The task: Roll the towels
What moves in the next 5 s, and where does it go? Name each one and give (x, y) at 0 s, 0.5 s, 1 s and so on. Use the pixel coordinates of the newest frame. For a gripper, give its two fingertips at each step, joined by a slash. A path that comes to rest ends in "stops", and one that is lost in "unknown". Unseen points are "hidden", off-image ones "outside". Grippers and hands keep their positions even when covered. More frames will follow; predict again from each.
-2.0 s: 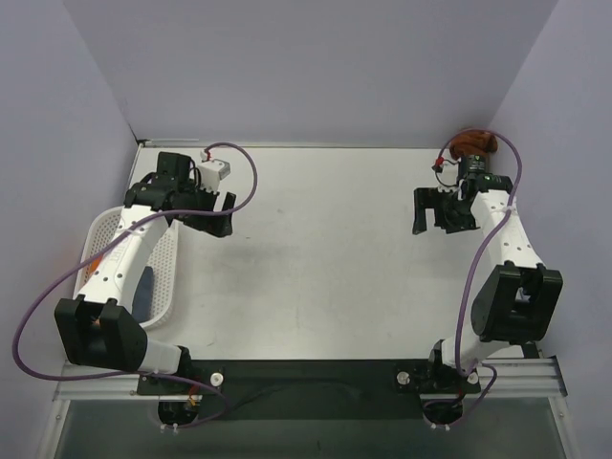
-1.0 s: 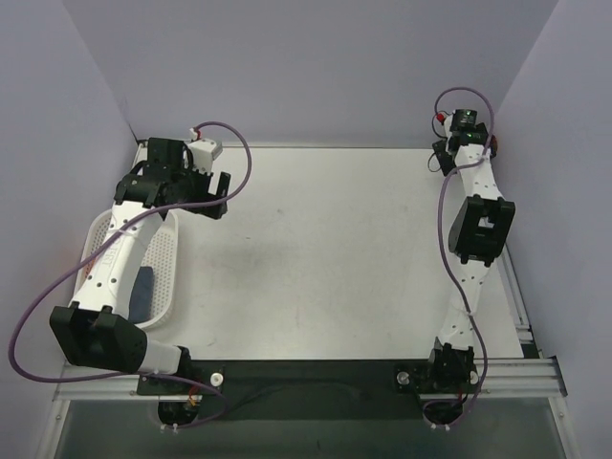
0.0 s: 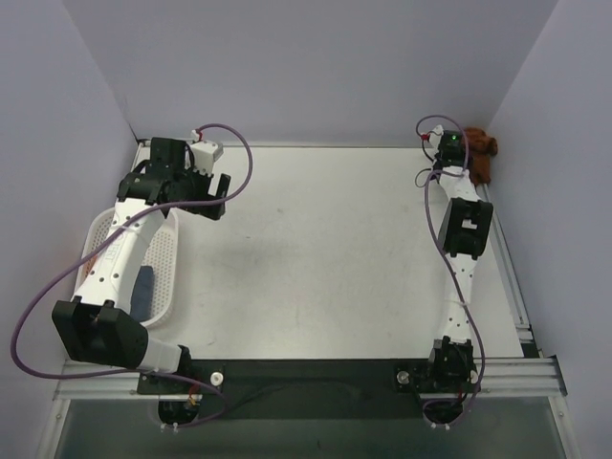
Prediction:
brown towel: (475, 156) (388, 173) (301, 224) (315, 250) (324, 256) (324, 256) (324, 248) (323, 248) (322, 256) stops
robot's left gripper: (194, 200)/(223, 211) (199, 201)/(228, 210) (206, 202)/(231, 209) (244, 229)/(260, 236) (261, 204)/(275, 211) (282, 204)/(294, 211) (290, 202)/(290, 202) (242, 162)/(242, 162) (225, 254)/(225, 254) (224, 250)/(224, 250) (227, 246)/(227, 246)
robot's right gripper: (467, 164)/(470, 162) (398, 159)/(401, 156) (352, 223)/(355, 221) (386, 262)/(390, 261) (398, 261)/(405, 260) (407, 268)/(422, 266) (420, 272)/(422, 271) (445, 233)/(447, 233) (428, 287)/(437, 282) (418, 240)/(427, 238) (402, 241)/(414, 239)

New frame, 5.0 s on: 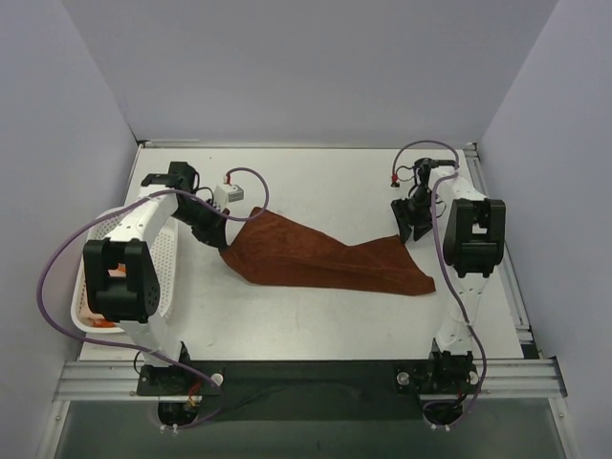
brown towel: (321, 258) (321, 258) (324, 257) (345, 234) (348, 225) (331, 251) (317, 279) (325, 255) (328, 237) stops
robot's left gripper: (227, 246)/(227, 246) (226, 246)/(226, 246) (226, 245)/(226, 245) (218, 197)/(218, 197) (213, 180)/(213, 180) (188, 212)/(188, 212) (197, 232)/(197, 232) (220, 210)/(220, 210) (226, 183)/(236, 186) (211, 214)/(218, 217) (232, 265)/(232, 265)
robot's right gripper: (402, 241)/(414, 239) (391, 239)/(403, 236) (397, 237)/(399, 237) (437, 188)/(440, 187) (462, 177)/(465, 176) (478, 225)/(481, 225) (434, 235)/(437, 235) (429, 211)/(432, 211) (424, 193)/(444, 193) (429, 228)/(447, 224) (422, 271)/(426, 270)

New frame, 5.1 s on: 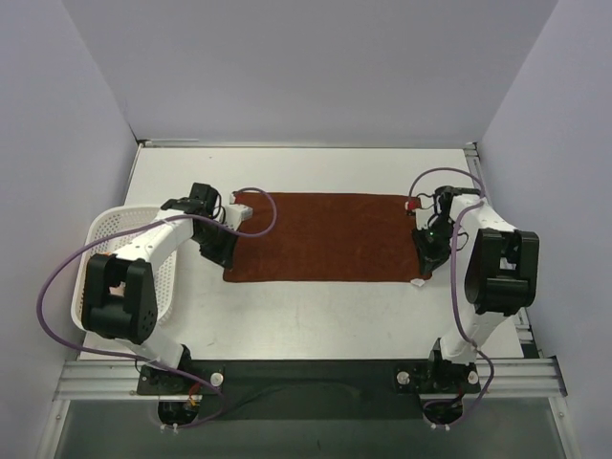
robot's left gripper: (231, 267)/(231, 267) (231, 272)/(231, 272) (230, 277)/(230, 277) (221, 284)/(221, 284) (218, 273)/(225, 278) (222, 193)/(238, 200) (223, 186)/(238, 189) (220, 193)/(235, 195) (220, 189)/(233, 191) (228, 195)/(237, 197) (235, 200)/(237, 200)
robot's right gripper: (422, 274)/(425, 273) (425, 277)/(429, 277) (426, 278)/(430, 277) (434, 282)/(438, 281) (422, 277)/(438, 270) (431, 196)/(448, 193) (417, 204)/(427, 204) (412, 208)/(421, 207) stops

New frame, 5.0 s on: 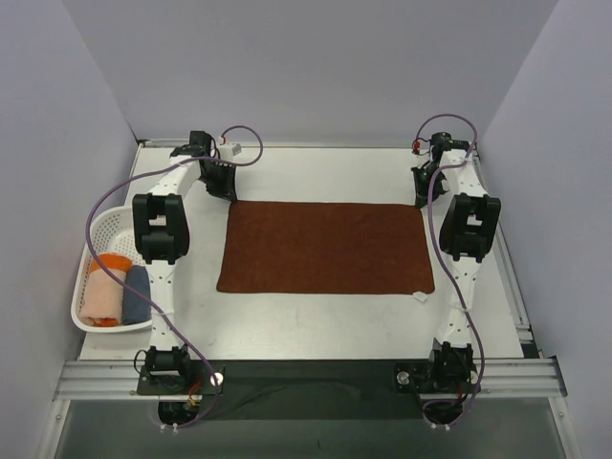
brown towel: (325, 249) (324, 246) (324, 243) (324, 249) (324, 259) (325, 262) (326, 265) stops
robot's left gripper: (235, 200)/(237, 200) (234, 194)/(234, 194) (227, 192)/(227, 192) (217, 228)/(217, 228) (226, 253)/(226, 253) (221, 237)/(221, 237) (220, 258)/(220, 258) (223, 267)/(223, 267) (222, 264)/(222, 264) (221, 265)/(221, 265) (216, 269)/(220, 274)
robot's right gripper: (416, 208)/(418, 208) (417, 207)/(419, 207) (422, 198)/(425, 198) (426, 231)/(428, 231) (423, 250)/(425, 250) (428, 237)/(431, 236) (433, 260)/(435, 260) (428, 268)/(430, 268) (429, 260)/(431, 260) (429, 261)/(432, 260) (430, 269)/(438, 264)

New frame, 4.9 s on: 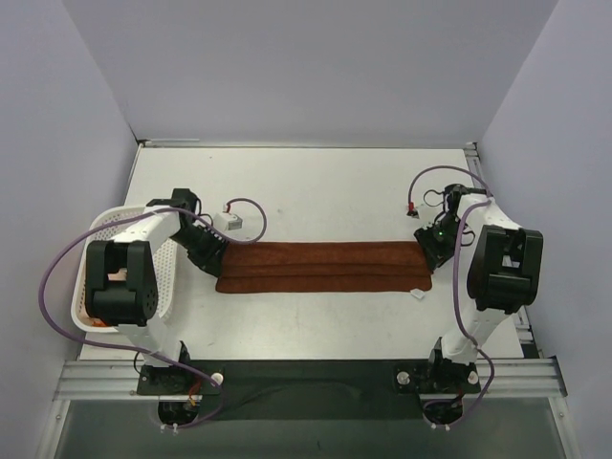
robot's left gripper: (216, 270)/(220, 274) (217, 264)/(222, 272) (220, 260)/(225, 270) (225, 259)/(229, 269) (225, 261)/(228, 268) (226, 267)/(226, 267) (224, 273)/(224, 273) (221, 282)/(221, 282) (215, 281)/(218, 290) (222, 246)/(230, 254) (223, 252)/(231, 257)
robot's right gripper: (431, 269)/(437, 265) (423, 259)/(431, 252) (422, 269)/(426, 264) (423, 270)/(425, 267) (424, 268)/(425, 267) (425, 268)/(427, 267) (426, 270)/(427, 269) (427, 285)/(428, 283) (426, 291)/(433, 280) (403, 275)/(415, 271) (414, 262)/(427, 263)

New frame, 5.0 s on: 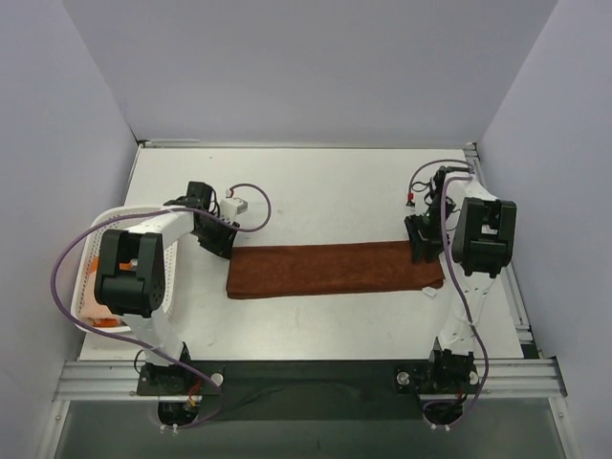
brown towel: (335, 270) (339, 266) (339, 266) (341, 265) (347, 263) (337, 265) (324, 267) stops
robot's left gripper: (224, 251)/(231, 256) (230, 241)/(239, 247) (236, 251)/(246, 257) (237, 251)/(247, 257) (238, 251)/(247, 256) (248, 258)/(256, 261) (249, 262)/(256, 266) stops
robot's right gripper: (414, 261)/(428, 261) (435, 246)/(447, 248) (440, 256)/(451, 259) (432, 257)/(440, 260) (441, 245)/(444, 246) (394, 244)/(396, 245) (357, 249)/(359, 250) (341, 252)/(343, 253) (324, 255)/(341, 257) (353, 230)/(359, 229) (367, 269)/(373, 268)

